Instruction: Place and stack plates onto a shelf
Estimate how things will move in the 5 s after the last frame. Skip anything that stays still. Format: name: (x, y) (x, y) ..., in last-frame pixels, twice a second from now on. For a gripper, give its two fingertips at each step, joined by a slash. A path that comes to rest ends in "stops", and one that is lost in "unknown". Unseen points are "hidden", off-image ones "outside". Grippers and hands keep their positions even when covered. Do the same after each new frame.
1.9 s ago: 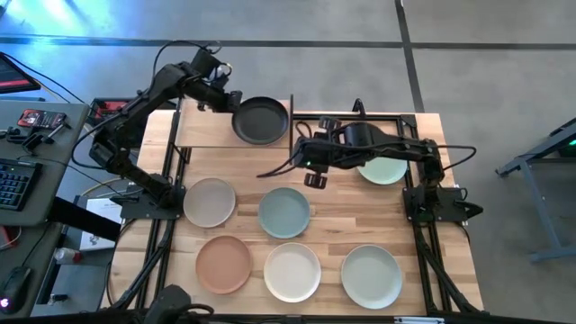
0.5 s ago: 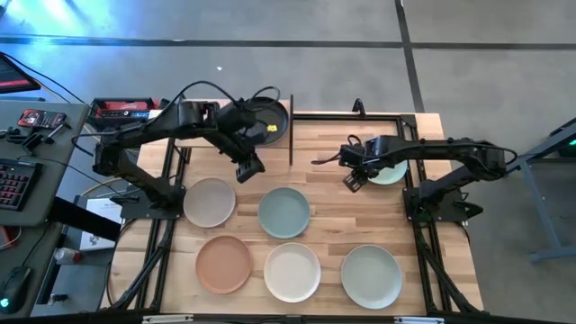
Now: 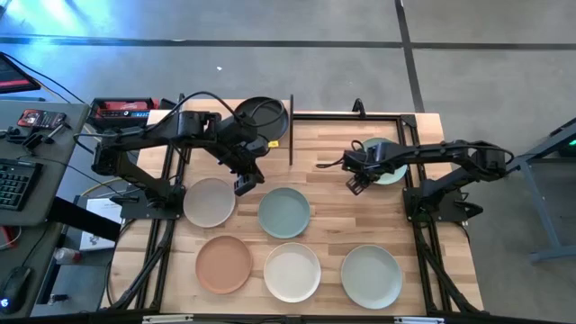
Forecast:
light green plate: (382, 161) (382, 161) (383, 163) (382, 157) (377, 146) (366, 127) (348, 112) (321, 120) (311, 134) (305, 139) (301, 141)
robot's left gripper: (263, 178)/(263, 181) (264, 178)/(264, 180) (265, 177)/(266, 180) (265, 175)/(266, 177) (263, 167)/(264, 170) (253, 151)/(255, 154) (251, 137)/(256, 141) (250, 130)/(255, 132) (254, 129)/(260, 130) (265, 131)/(271, 133) (269, 136)/(275, 137)
robot's right gripper: (363, 179)/(369, 174) (366, 183)/(372, 178) (369, 183)/(369, 182) (364, 176)/(364, 176) (357, 160)/(357, 160) (351, 143)/(351, 143) (345, 139)/(345, 139) (333, 147)/(333, 147) (325, 160)/(325, 160) (317, 166)/(317, 166) (318, 163)/(318, 163)

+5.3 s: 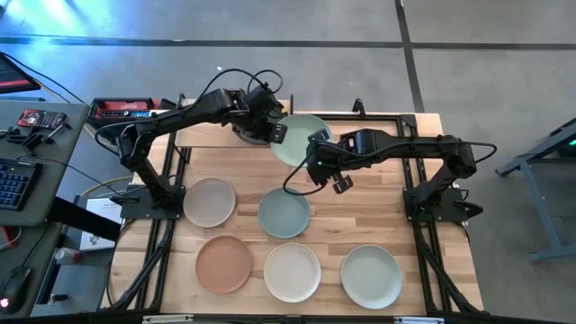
light green plate: (301, 140) (301, 140) (295, 140) (277, 126) (258, 113) (259, 114) (260, 115) stops
robot's left gripper: (270, 137)/(275, 138) (273, 138)/(273, 138) (269, 135)/(270, 135) (249, 117)/(249, 117) (228, 108)/(229, 108) (232, 111)/(232, 111) (233, 111)/(234, 111) (232, 112)/(237, 112) (226, 108)/(231, 108) (239, 123)/(242, 124) (247, 171)/(249, 175)
robot's right gripper: (318, 164)/(318, 164) (318, 163)/(318, 163) (321, 159)/(319, 153) (328, 156)/(325, 147) (329, 157)/(326, 148) (329, 157)/(326, 148) (329, 157)/(326, 148) (329, 157)/(326, 148) (329, 157)/(326, 148) (336, 163)/(335, 154) (330, 180)/(333, 172)

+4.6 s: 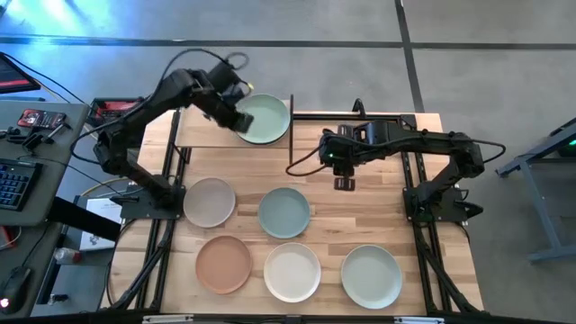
robot's left gripper: (243, 131)/(247, 132) (243, 180)/(245, 184) (224, 204)/(224, 210) (217, 209)/(217, 215) (221, 211)/(221, 217) (224, 211)/(224, 217) (228, 213)/(229, 219) stops
robot's right gripper: (335, 166)/(335, 157) (327, 182)/(332, 175) (318, 209)/(324, 203) (311, 234)/(318, 228) (312, 250)/(319, 245) (330, 265)/(339, 262) (337, 274)/(346, 272) (338, 278)/(347, 276) (340, 278)/(348, 276) (342, 277)/(347, 276) (347, 277)/(347, 277)

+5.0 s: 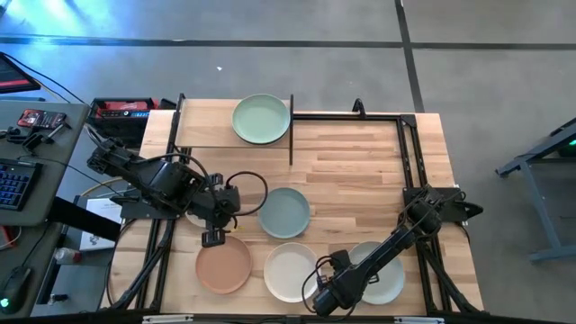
light grey plate: (374, 273) (355, 244) (335, 215) (320, 181) (310, 153) (298, 148) (289, 145) (288, 144) (285, 146) (280, 145) (269, 127)
robot's left gripper: (229, 213)/(230, 219) (229, 213)/(230, 219) (231, 201)/(232, 207) (235, 172)/(238, 176) (243, 151)/(247, 154) (247, 142)/(252, 143) (251, 140)/(256, 140) (255, 142)/(260, 143) (258, 141)/(259, 141) (254, 138)/(254, 138) (240, 116)/(240, 116)
robot's right gripper: (347, 277)/(347, 277) (338, 268)/(338, 268) (317, 244)/(317, 244) (307, 199)/(307, 199) (308, 179)/(308, 179) (306, 172)/(306, 172) (302, 170)/(302, 170) (300, 167)/(300, 167) (302, 165)/(302, 165) (308, 167)/(306, 159) (313, 168)/(312, 157)

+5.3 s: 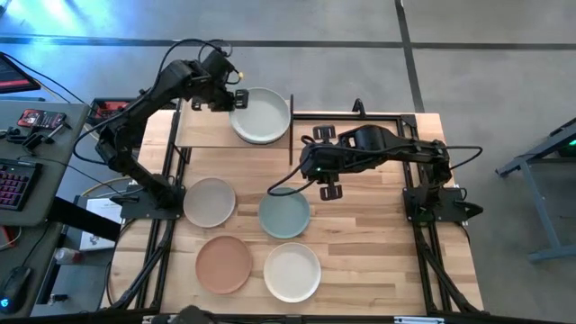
robot's left gripper: (232, 109)/(232, 109) (234, 109)/(235, 109) (235, 109)/(235, 109) (237, 110)/(237, 110) (237, 111)/(238, 111) (235, 111)/(240, 110) (229, 111)/(234, 111) (241, 115)/(246, 115) (243, 118)/(248, 118) (246, 119)/(251, 120) (243, 114)/(247, 115)

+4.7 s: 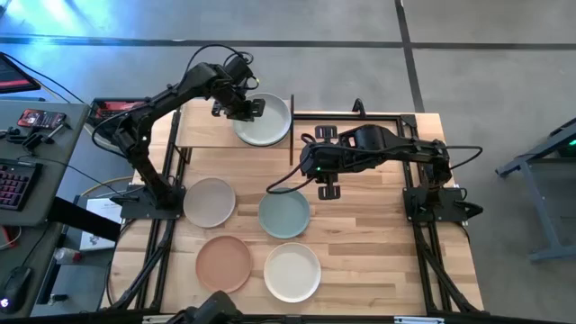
teal plate: (284, 212) (284, 212) (284, 212) (284, 212) (284, 212) (284, 212) (284, 212) (286, 214) (284, 213) (279, 204) (275, 191)
robot's left gripper: (247, 120)/(252, 120) (240, 121)/(244, 122) (218, 162)/(221, 165) (210, 173)/(212, 178) (205, 189)/(207, 195) (204, 197)/(206, 203) (209, 198)/(210, 204) (209, 196)/(211, 202) (212, 188)/(214, 194) (215, 174)/(218, 179) (219, 159)/(224, 163)
robot's right gripper: (313, 170)/(313, 159) (313, 177)/(314, 166) (310, 189)/(315, 180) (311, 203)/(318, 197) (306, 210)/(314, 206) (307, 206)/(314, 203) (305, 205)/(311, 203) (309, 205)/(310, 205) (309, 207)/(309, 207) (304, 193)/(304, 193) (294, 170)/(294, 170)

